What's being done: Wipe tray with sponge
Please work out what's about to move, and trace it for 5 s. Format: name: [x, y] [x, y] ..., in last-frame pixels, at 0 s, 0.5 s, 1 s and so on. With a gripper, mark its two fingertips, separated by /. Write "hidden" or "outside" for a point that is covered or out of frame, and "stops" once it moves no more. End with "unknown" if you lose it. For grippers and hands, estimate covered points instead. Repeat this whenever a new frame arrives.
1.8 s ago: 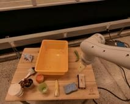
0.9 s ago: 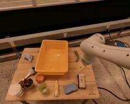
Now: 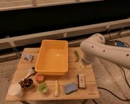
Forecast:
blue sponge: [70, 88] [70, 88] [70, 88] [70, 88] [70, 88] [70, 88] [70, 88] [70, 88] [70, 89] [71, 87] [72, 84]
robot's right gripper: [79, 70]/[89, 59] [79, 70]/[89, 59] [79, 72]/[88, 61] [75, 78]/[79, 64] [70, 85]/[72, 70] [70, 89]/[72, 75] [67, 91]/[70, 77] [67, 92]/[71, 78] [68, 92]/[71, 81] [69, 88]/[70, 85] [71, 85]/[71, 84]

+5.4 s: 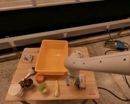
blue sponge: [73, 81] [72, 71] [66, 62] [57, 57] [54, 61] [53, 65] [52, 66] [52, 65] [52, 63] [53, 64] [54, 62]
robot's right gripper: [72, 79]/[72, 78] [74, 70]/[74, 69] [65, 61]/[65, 60] [56, 56]/[56, 55] [53, 60]/[53, 60] [52, 64]/[52, 64] [52, 65]/[52, 64] [52, 65]/[52, 64] [51, 63]/[51, 62] [52, 63]/[52, 63] [54, 61]/[54, 61]

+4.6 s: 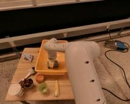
blue sponge: [53, 65] [55, 62] [55, 60] [54, 58] [51, 58] [49, 61] [53, 63] [58, 62] [59, 60] [57, 58] [53, 58]
robot's right gripper: [52, 63]/[52, 63] [54, 61]/[54, 60] [55, 59]/[55, 58] [54, 57]/[54, 56] [50, 56]/[50, 56] [48, 60]/[48, 59] [53, 63]/[53, 62] [57, 62]/[57, 61] [59, 60]/[59, 59] [57, 57]/[57, 57] [52, 56]/[52, 56]

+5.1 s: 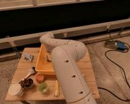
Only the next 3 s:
blue sponge: [52, 58] [49, 61] [52, 66] [57, 66] [59, 63] [59, 64] [56, 67]
robot's right gripper: [51, 57]/[51, 56] [48, 60]/[48, 59] [51, 65]/[51, 64] [57, 65]/[57, 64] [59, 61]/[59, 61] [59, 63]/[59, 62] [56, 66]/[56, 66]

